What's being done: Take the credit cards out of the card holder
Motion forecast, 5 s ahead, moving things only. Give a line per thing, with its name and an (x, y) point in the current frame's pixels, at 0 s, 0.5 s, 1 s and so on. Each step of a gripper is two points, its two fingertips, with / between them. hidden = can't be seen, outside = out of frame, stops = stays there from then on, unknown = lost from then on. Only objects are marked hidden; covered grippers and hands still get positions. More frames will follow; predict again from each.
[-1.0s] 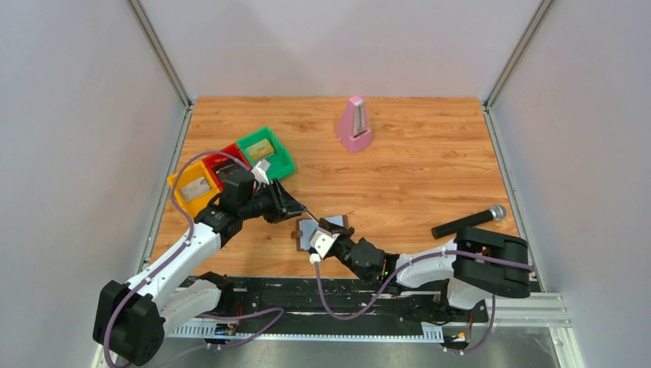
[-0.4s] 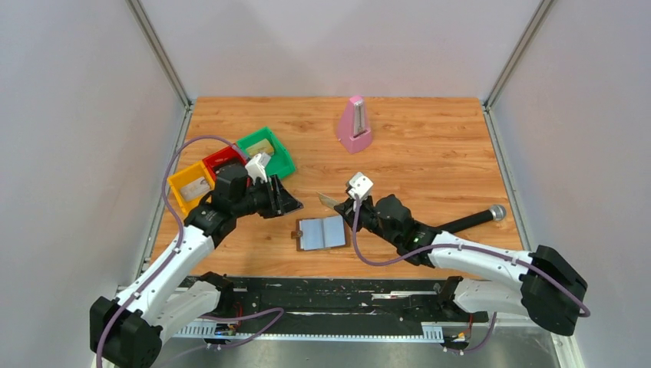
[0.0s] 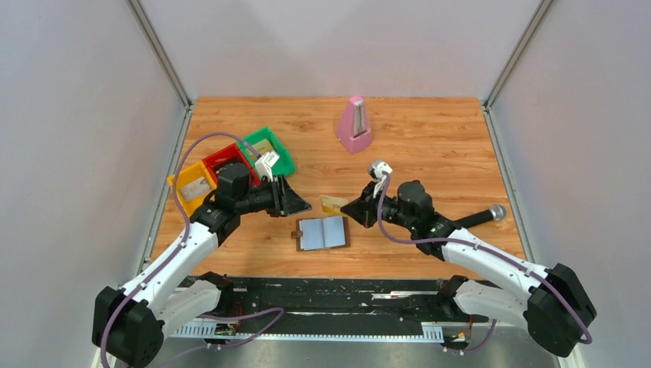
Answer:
gold credit card: (335, 205) (338, 202) (336, 202) (336, 201) (334, 198) (295, 167) (268, 150) (263, 148) stops
robot's left gripper: (305, 207)/(312, 206) (314, 206)/(318, 206) (319, 206)/(321, 206) (321, 205)/(321, 205) (321, 204)/(321, 204) (290, 167)/(290, 167) (262, 147)/(262, 147) (260, 154)/(260, 154) (262, 151)/(262, 151) (253, 148)/(253, 148) (253, 146)/(253, 145)
robot's right gripper: (342, 208)/(342, 208) (345, 202)/(345, 202) (344, 203)/(344, 203) (345, 202)/(345, 202) (347, 203)/(355, 200) (349, 208)/(362, 205) stops

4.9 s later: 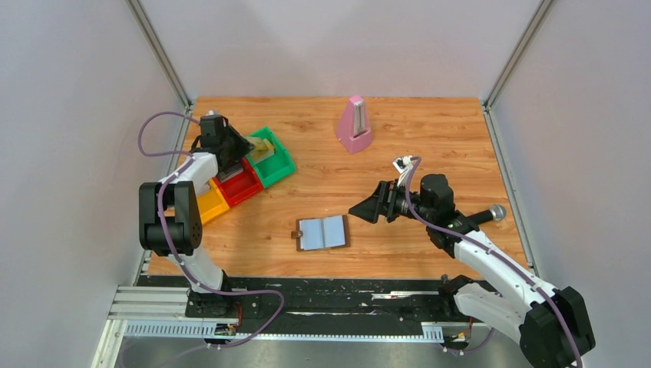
robot's left gripper: (253, 146)/(253, 145) (252, 145)/(254, 143) (252, 148)/(255, 144) (249, 145)/(254, 140) (249, 141)/(254, 137) (270, 183)/(276, 180) (284, 226)/(290, 223) (291, 233)/(297, 230) (298, 233)/(303, 230) (302, 234)/(305, 232) (280, 191)/(289, 190)
robot's right gripper: (350, 210)/(363, 206) (349, 209)/(363, 205) (349, 208)/(363, 205) (349, 208)/(363, 204) (352, 206)/(368, 206) (331, 219)/(348, 219) (320, 228)/(336, 227) (323, 232)/(337, 231) (326, 230)/(339, 230) (325, 230)/(340, 230) (339, 206)/(365, 204)

